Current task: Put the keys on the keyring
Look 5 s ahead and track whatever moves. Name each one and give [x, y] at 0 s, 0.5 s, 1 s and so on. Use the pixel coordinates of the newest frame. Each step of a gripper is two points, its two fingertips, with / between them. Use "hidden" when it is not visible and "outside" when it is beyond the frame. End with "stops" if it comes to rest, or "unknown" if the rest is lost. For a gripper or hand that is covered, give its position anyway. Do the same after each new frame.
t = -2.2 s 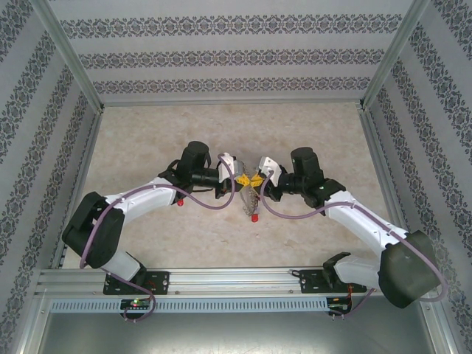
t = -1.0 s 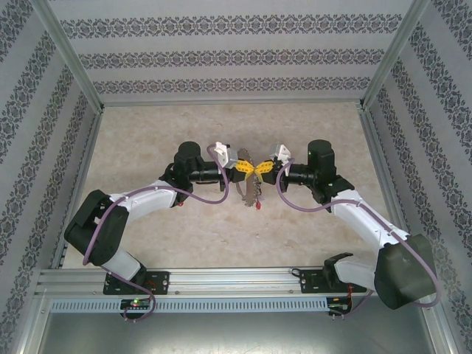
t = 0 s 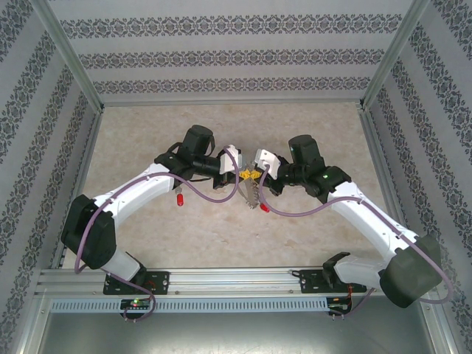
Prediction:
large metal keyring with tagged keys: [249, 186] [250, 184] [249, 181] [252, 177] [253, 173] [250, 169] [249, 166] [251, 170] [249, 176] [249, 180] [250, 181]
robot's left gripper: [249, 176]/[249, 177] [250, 177]/[250, 178] [253, 171]/[253, 172] [254, 167]/[254, 167] [253, 168]/[253, 168] [253, 167]/[253, 167] [253, 163]/[253, 163] [252, 165]/[252, 165] [250, 169]/[250, 169] stops
robot's right gripper: [251, 176]/[252, 176] [254, 178]/[255, 174] [254, 173]/[255, 169] [256, 175]/[258, 171] [262, 172]/[266, 162] [255, 169]/[255, 168] [254, 170]/[256, 167] [261, 167]/[266, 159] [262, 148]/[274, 148] [255, 154]/[268, 157] [245, 154]/[258, 159]

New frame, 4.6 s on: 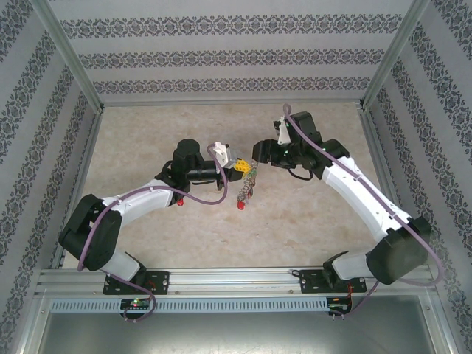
large metal keyring with tagged keys: [249, 181] [250, 181] [251, 171] [246, 163] [241, 155] [236, 155] [234, 153] [232, 152] [226, 145] [227, 136] [228, 135]
robot's left gripper: [250, 169]/[250, 169] [251, 171]/[251, 171] [251, 171]/[251, 173] [249, 163]/[251, 174] [213, 135]/[219, 142] [221, 138]/[225, 142] [224, 142]/[224, 142] [219, 142]/[220, 142] [210, 142]/[210, 142] [210, 134]/[210, 135] [211, 133]/[211, 134]
robot's right gripper: [254, 155]/[267, 158] [247, 156]/[256, 159] [250, 156]/[253, 158] [256, 148]/[258, 149] [253, 142]/[254, 143] [248, 141]/[249, 141] [247, 139]/[248, 139] [257, 130]/[266, 128] [257, 168]/[262, 160] [232, 180]/[235, 174] [227, 172]/[229, 167]

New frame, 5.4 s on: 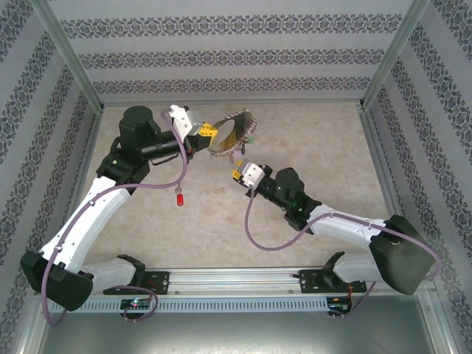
large metal keyring with tagged keys: [232, 133] [230, 141] [229, 145] [228, 146] [228, 147] [228, 147] [228, 147] [228, 146] [229, 143] [230, 141] [230, 139]
robot's left gripper: [217, 132]/[217, 132] [216, 140]/[217, 140] [218, 142]/[219, 143] [217, 143]/[217, 143] [217, 143]/[217, 143] [217, 143]/[217, 144] [217, 143]/[217, 143] [217, 143]/[217, 143] [218, 139]/[218, 140] stops
robot's right gripper: [233, 169]/[237, 164] [244, 169]/[247, 164] [238, 174]/[241, 169] [238, 173]/[240, 168] [238, 173]/[240, 169] [235, 173]/[237, 169] [226, 173]/[228, 169] [225, 169]/[228, 165] [225, 162]/[228, 158] [226, 157]/[229, 154] [228, 157]/[230, 155]

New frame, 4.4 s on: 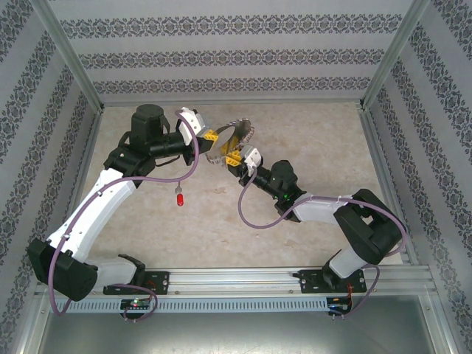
large metal keyring with tagged keys: [230, 142] [230, 140] [230, 137] [230, 135] [230, 135] [230, 144] [234, 162] [239, 180] [231, 195] [227, 205] [229, 206]
robot's left gripper: [218, 137]/[218, 138] [218, 136]/[218, 136] [218, 134]/[218, 134] [218, 131]/[218, 132] [218, 131]/[218, 131] [214, 131]/[215, 131] [206, 136]/[212, 136] [199, 151]/[209, 150] [198, 156]/[208, 158] [197, 157]/[207, 162] [206, 162]/[213, 171]
robot's right gripper: [226, 157]/[229, 154] [228, 157]/[229, 155] [229, 157]/[232, 154] [231, 152]/[234, 149] [232, 151]/[233, 151] [235, 155]/[236, 155] [242, 163]/[242, 162] [245, 168]/[245, 168] [237, 189]/[237, 189] [227, 199]/[227, 198] [231, 194]/[231, 194]

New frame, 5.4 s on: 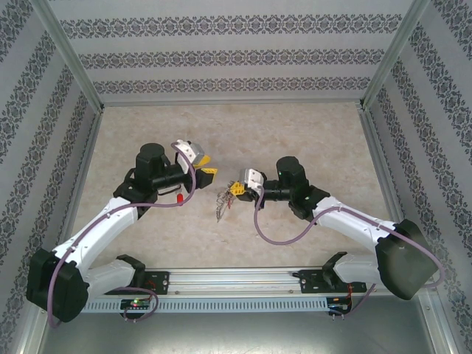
large metal keyring with tagged keys: [226, 201] [222, 207] [221, 209] [224, 209] [226, 209] [227, 208] [228, 208] [229, 207] [228, 204] [225, 200] [225, 194]
robot's left gripper: [211, 160]/[217, 171] [216, 168]/[220, 177] [221, 184]/[223, 194] [229, 180]/[230, 190] [232, 184]/[232, 194] [233, 191]/[233, 199] [233, 194]/[233, 198] [231, 193]/[231, 193] [227, 190]/[227, 190] stops
robot's right gripper: [231, 191]/[231, 191] [229, 201]/[229, 201] [234, 204]/[235, 204] [238, 198]/[238, 197] [238, 195]/[238, 195] [237, 194]/[237, 194] [237, 194]/[237, 193] [236, 193]/[237, 190] [238, 189]/[240, 183] [230, 198]/[234, 187] [232, 193]/[232, 192]

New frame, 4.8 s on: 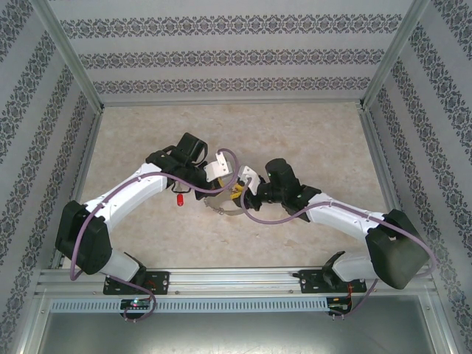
large metal keyring with tagged keys: [225, 199] [224, 185] [222, 183] [221, 181] [221, 183] [227, 200] [226, 203] [224, 209] stops
robot's left gripper: [224, 190]/[224, 190] [223, 184]/[224, 185] [224, 182]/[225, 182] [228, 177]/[228, 177] [226, 181]/[226, 181] [227, 187]/[227, 187] [226, 191]/[226, 191] [226, 198]/[226, 199] stops
robot's right gripper: [230, 197]/[233, 190] [231, 189]/[232, 187] [231, 186]/[232, 184] [234, 183]/[236, 181] [227, 190]/[234, 182] [247, 179]/[249, 173] [237, 183]/[237, 177] [232, 201]/[231, 194] [232, 201]/[231, 195] [230, 202]/[229, 196] [229, 199]/[228, 194]

